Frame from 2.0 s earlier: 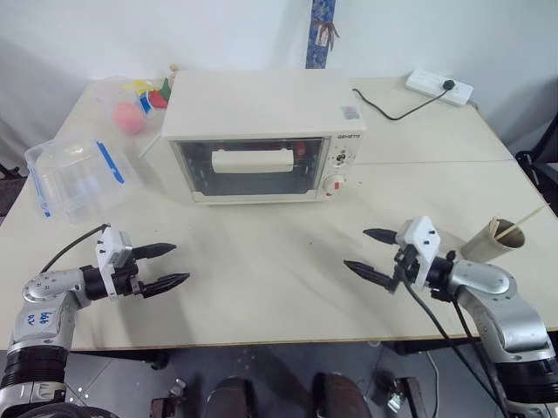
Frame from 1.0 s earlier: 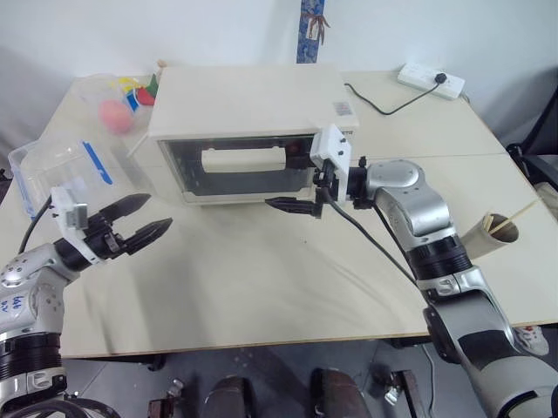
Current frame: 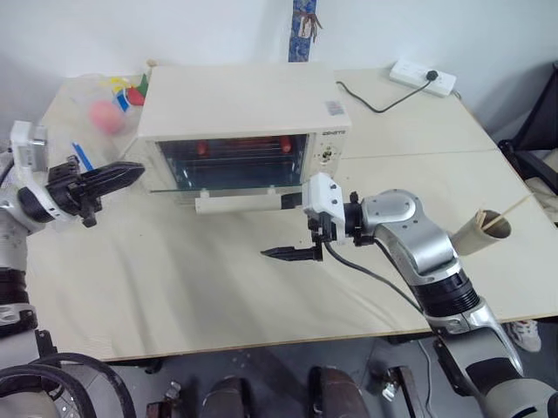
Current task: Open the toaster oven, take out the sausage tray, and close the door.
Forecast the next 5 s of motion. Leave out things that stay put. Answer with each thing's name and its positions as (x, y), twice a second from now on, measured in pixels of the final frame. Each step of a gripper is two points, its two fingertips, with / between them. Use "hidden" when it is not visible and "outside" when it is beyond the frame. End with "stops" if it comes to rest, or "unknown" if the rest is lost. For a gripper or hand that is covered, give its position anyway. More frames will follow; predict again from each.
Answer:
glass toaster oven door: (234, 192) (245, 209) (248, 228) (248, 232) (243, 234) (239, 235) (239, 236) (240, 236) (228, 236) stops
metal tray with sausages: (234, 142) (241, 141) (242, 140) (241, 141) (234, 142) (230, 143) (233, 143) (234, 144) (226, 145) (224, 150) (224, 159)
left gripper: (142, 164)/(146, 169) (184, 182)/(187, 186) (200, 229)/(199, 232) (207, 236)/(207, 239) (199, 220)/(203, 228) (186, 200)/(199, 216) (185, 184)/(201, 204) (186, 165)/(206, 184) (203, 140)/(209, 148) (207, 136)/(209, 141) (207, 139)/(209, 143)
right gripper: (262, 203)/(260, 253) (286, 226)/(281, 270) (341, 253)/(340, 298) (282, 184)/(276, 215) (241, 164)/(241, 174) (237, 165)/(238, 175) (236, 164)/(237, 173) (235, 163)/(235, 172) (229, 166)/(230, 172) (227, 175)/(228, 179) (229, 183)/(230, 188)

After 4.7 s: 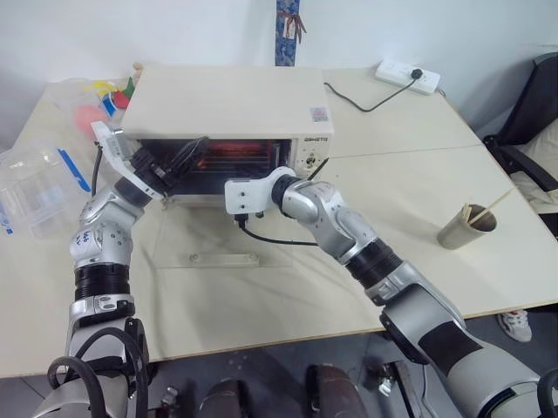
glass toaster oven door: (225, 236) (226, 236) (226, 237) (224, 239) (224, 239) (231, 237) (235, 236) (238, 235) stops
metal tray with sausages: (224, 153) (224, 163) (223, 172) (221, 179) (221, 180) (226, 175) (230, 173) (233, 176) stops
left gripper: (207, 137)/(209, 141) (207, 140)/(210, 145) (207, 143)/(210, 148) (204, 147)/(207, 152) (194, 152)/(208, 169) (190, 155)/(209, 180) (186, 162)/(200, 182) (179, 172)/(187, 185) (172, 182)/(174, 188) (174, 191)/(177, 197) (168, 192)/(175, 201)
right gripper: (227, 179)/(228, 183) (230, 187)/(232, 192) (234, 195)/(236, 200) (235, 201)/(237, 206) (236, 201)/(237, 206) (240, 196)/(241, 201) (244, 194)/(245, 200) (247, 197)/(249, 203) stops

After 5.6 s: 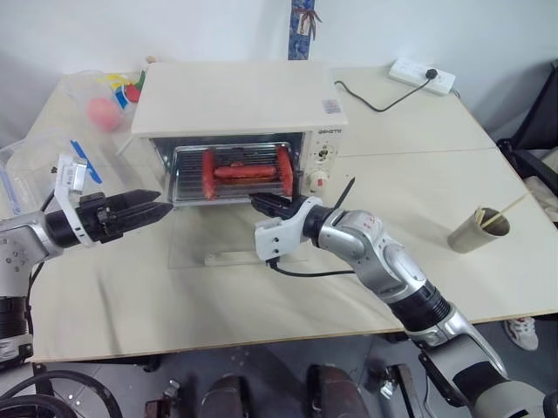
metal tray with sausages: (234, 173) (234, 173) (235, 173) (236, 179) (237, 192) (239, 204) (240, 202) (240, 200) (237, 218) (234, 239) (238, 244)
left gripper: (161, 193)/(173, 206) (154, 173)/(165, 187) (163, 158)/(174, 173) (169, 154)/(179, 167) (169, 164)/(176, 173) (175, 193)/(174, 199) (184, 203)/(181, 213) (194, 210)/(190, 218) (200, 218)/(196, 225) (201, 227)/(197, 233) (207, 234)/(203, 240)
right gripper: (248, 194)/(250, 200) (248, 194)/(250, 200) (250, 194)/(251, 200) (253, 202)/(255, 208) (259, 214)/(262, 220) (264, 224)/(267, 230) (267, 222)/(270, 228) (267, 219)/(270, 226) (265, 236)/(268, 242) (262, 251)/(266, 261) (259, 238)/(267, 269)

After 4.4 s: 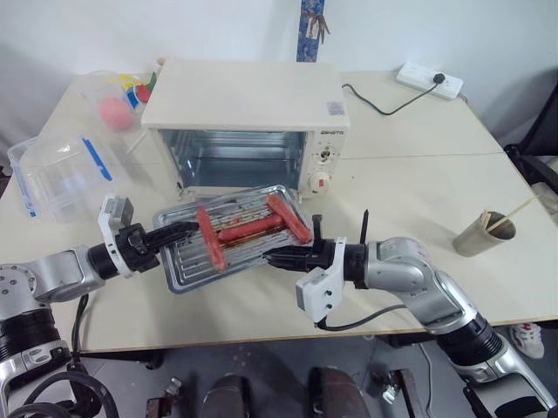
glass toaster oven door: (240, 226) (240, 226) (241, 227) (242, 228) (241, 228) (239, 228) (239, 226) (239, 206) (239, 174) (242, 159) (243, 159)
metal tray with sausages: (234, 238) (238, 243) (240, 247) (232, 244) (208, 241) (154, 250) (99, 251) (88, 257) (107, 271) (154, 272) (211, 261)
left gripper: (200, 226)/(196, 232) (205, 232)/(202, 238) (210, 238)/(207, 244) (203, 237)/(200, 243) (177, 237)/(176, 244) (123, 253)/(125, 260) (61, 261)/(65, 268) (50, 270)/(54, 277) (75, 283)/(78, 291) (123, 271)/(123, 278) (180, 247)/(178, 254)
right gripper: (262, 253)/(266, 259) (260, 240)/(266, 267) (261, 234)/(270, 279) (291, 246)/(298, 279) (326, 246)/(326, 248) (307, 247)/(307, 250) (293, 244)/(293, 247) (288, 222)/(288, 224) (284, 186)/(284, 189) (290, 173)/(290, 177) (316, 209)/(315, 227)

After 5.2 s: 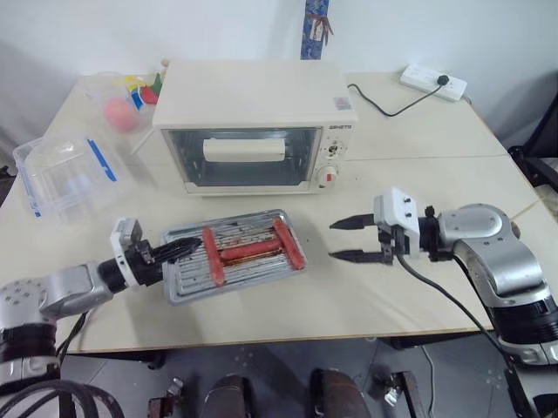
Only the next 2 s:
glass toaster oven door: (243, 159) (253, 158) (266, 158) (255, 158) (248, 157)
metal tray with sausages: (234, 256) (261, 256) (274, 260) (267, 260) (263, 259)
left gripper: (202, 239)/(199, 246) (231, 239)/(227, 246) (248, 239)/(243, 246) (238, 223)/(229, 241) (189, 231)/(196, 247)
right gripper: (329, 226)/(328, 254) (380, 234)/(379, 275) (390, 228)/(388, 271) (389, 220)/(386, 262) (381, 219)/(380, 262)

